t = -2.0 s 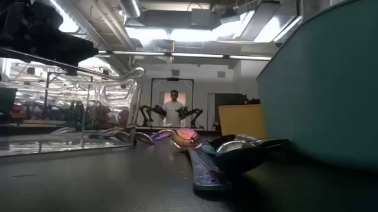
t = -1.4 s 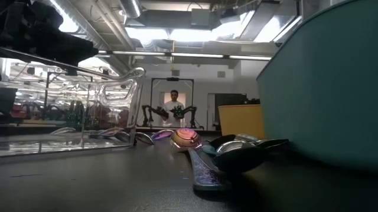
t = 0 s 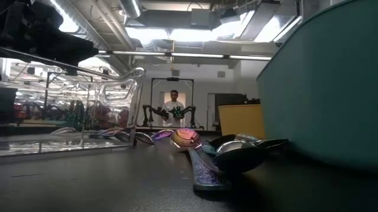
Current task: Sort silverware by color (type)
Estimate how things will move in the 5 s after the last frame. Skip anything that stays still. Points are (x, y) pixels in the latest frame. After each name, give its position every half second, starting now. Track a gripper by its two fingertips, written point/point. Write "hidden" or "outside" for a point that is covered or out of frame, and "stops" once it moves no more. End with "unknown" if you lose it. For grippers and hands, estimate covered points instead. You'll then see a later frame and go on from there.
right gripper: outside outside outside outside outside (273, 99)/(276, 98) (272, 119)/(276, 119) (270, 131)/(275, 131) (270, 135)/(275, 135) stops

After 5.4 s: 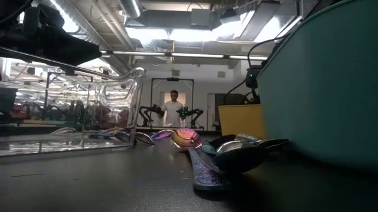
pink metallic spoon: hidden hidden hidden hidden (248, 85) (247, 94) (246, 101) hidden hidden hidden hidden
left gripper: (102, 55)/(98, 47) (102, 55)/(98, 47) (102, 55)/(98, 47) (102, 55)/(98, 47) (102, 55)/(98, 47) (102, 55)/(98, 47) (102, 55)/(98, 47) (102, 55)/(98, 47) (102, 55)/(98, 47) (102, 53)/(98, 45) (101, 43)/(100, 34)
right gripper: (272, 137)/(274, 137) (272, 137)/(274, 137) (272, 127)/(274, 127) (266, 107)/(268, 106) (260, 86)/(262, 85) (260, 94)/(262, 93) (260, 101)/(262, 101) (258, 107)/(261, 107) (257, 114)/(260, 113) (256, 114)/(261, 114) (257, 103)/(262, 102)

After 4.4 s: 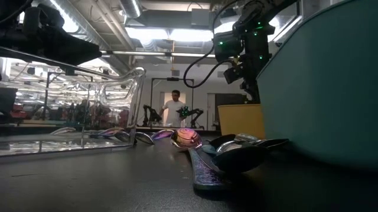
left gripper: (102, 55)/(98, 47) (101, 45)/(99, 36) (102, 35)/(102, 26) (110, 27)/(113, 19) (123, 42)/(129, 38) (120, 67)/(127, 65) (109, 92)/(116, 91) (97, 117)/(105, 116) (90, 130)/(100, 129) (88, 135)/(97, 134) (90, 135)/(96, 134)
right gripper: (256, 116)/(260, 116) (257, 104)/(262, 103) (257, 89)/(262, 88) (255, 76)/(259, 75) (252, 71)/(255, 72) stops

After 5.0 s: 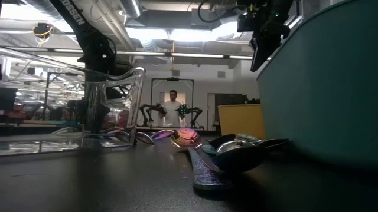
grey spoon: (76, 132) (81, 131) (90, 123) (112, 103) (140, 79) (149, 53) (136, 32) (103, 21) (74, 35) (54, 64) (40, 89)
left gripper: (90, 135)/(96, 134) (93, 134)/(98, 133) (100, 125)/(104, 124) (121, 104)/(125, 103) (150, 80)/(153, 78) (167, 56)/(171, 53) (165, 37)/(169, 33) (141, 26)/(147, 22) (103, 41)/(110, 37) (61, 69)/(69, 66) (35, 94)/(44, 92)

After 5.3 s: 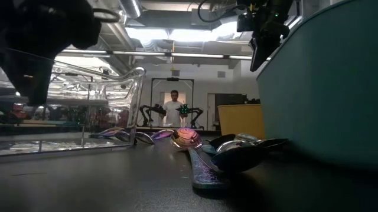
grey spoon: (37, 101) (34, 121) (36, 132) (38, 139) stops
left gripper: (34, 106)/(43, 104) (25, 125)/(34, 124) (24, 131)/(34, 130) (23, 131)/(35, 130) (30, 106)/(42, 105) (47, 61)/(55, 60) (75, 49)/(82, 48) (106, 45)/(112, 44) (126, 49)/(131, 46) (131, 51)/(135, 48) (134, 49)/(140, 47)
right gripper: (250, 71)/(253, 72) (250, 71)/(253, 72) (250, 71)/(253, 72) (250, 71)/(253, 72) (250, 71)/(253, 72) (250, 71)/(253, 72) (236, 65)/(240, 66) (220, 58)/(223, 60) (199, 71)/(204, 73) (178, 88)/(183, 90) (173, 112)/(179, 114)

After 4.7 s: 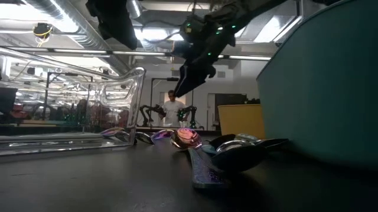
iridescent purple spoon: (171, 135) (171, 135) (171, 135) (171, 135) (171, 135) (171, 135) (171, 135) (173, 127) (178, 104) (182, 81) (197, 54)
right gripper: (173, 95)/(178, 97) (174, 124)/(180, 126) (174, 135)/(181, 138) (174, 136)/(180, 138) (175, 136)/(180, 138) (175, 137)/(179, 138) (175, 137)/(178, 138) (176, 129)/(179, 130) (179, 106)/(182, 108) (182, 84)/(185, 86) (196, 57)/(199, 58)

